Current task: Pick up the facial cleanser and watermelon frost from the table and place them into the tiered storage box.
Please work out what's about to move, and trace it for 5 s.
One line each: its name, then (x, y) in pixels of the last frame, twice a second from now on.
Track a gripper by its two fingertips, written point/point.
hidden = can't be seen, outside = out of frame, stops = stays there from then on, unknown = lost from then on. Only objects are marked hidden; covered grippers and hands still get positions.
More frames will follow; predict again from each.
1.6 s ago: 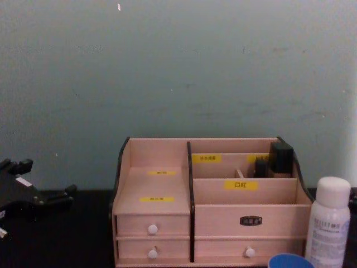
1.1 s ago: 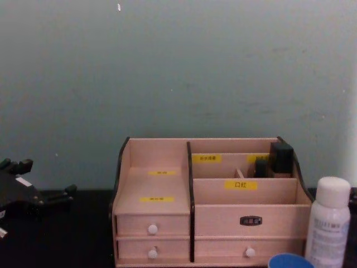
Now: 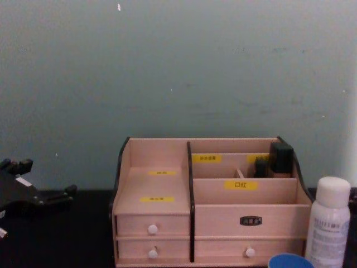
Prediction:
white spray bottle: (329, 238) (329, 238) (329, 238) (329, 238) (329, 238) (329, 238) (329, 238) (329, 238) (328, 239) (326, 239) (332, 215)
robot's right gripper: (348, 194)/outside (348, 194)/outside (351, 195)/outside outside outside (348, 243)/outside (319, 237)/outside (306, 233)/(344, 213) (308, 232)/(343, 214) (314, 228)/(337, 217) (323, 209)/(346, 199)

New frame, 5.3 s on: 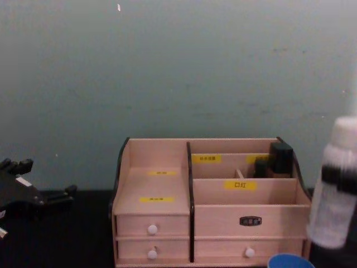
white spray bottle: (337, 183) (307, 135) (275, 129) (243, 123) (227, 125) (225, 135) (224, 150) (224, 160) (222, 162) (214, 160) (215, 160)
robot's right gripper: (328, 171)/(351, 163) (295, 125)/(317, 119) (250, 116)/(272, 110) (224, 109)/(245, 104) (216, 116)/(236, 111) (214, 127)/(234, 121) (214, 145)/(234, 138) (214, 155)/(234, 148) (213, 157)/(233, 150) (209, 159)/(238, 148) (207, 159)/(240, 147)

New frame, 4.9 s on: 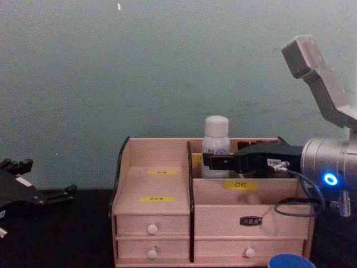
clear jar with blue lid: (289, 267) (289, 267) (289, 267) (289, 267) (289, 267) (289, 267) (289, 267) (289, 266) (284, 257) (279, 248) (254, 211)
robot's right gripper: (207, 159)/(240, 147) (213, 160)/(247, 146) (241, 197)/(275, 176) (268, 241)/(302, 212) outside/(313, 246) outside/(307, 254) outside/(304, 255) outside/(302, 257) outside/(299, 259) (272, 252)/(294, 230) (242, 198)/(265, 182)

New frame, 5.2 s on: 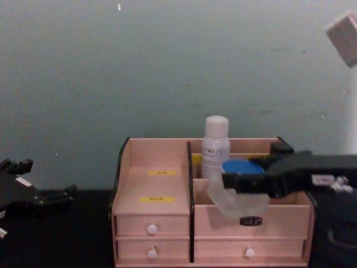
clear jar with blue lid: (239, 189) (201, 164) (178, 162) (162, 161) (158, 168) (158, 172) stops
robot's right gripper: (228, 179)/(252, 164) (187, 153)/(211, 141) (162, 148)/(187, 138) (149, 148)/(173, 139) (143, 161)/(168, 153) (143, 163)/(168, 154) (140, 166)/(174, 153) (140, 159)/(174, 147) (153, 114)/(189, 106) (202, 96)/(239, 87) (269, 116)/(308, 106)

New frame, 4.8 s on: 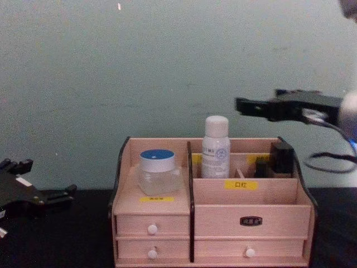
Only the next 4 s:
robot's right gripper: (242, 105)/(280, 96) (305, 131)/(347, 121) (341, 193)/outside (338, 219)/outside stops

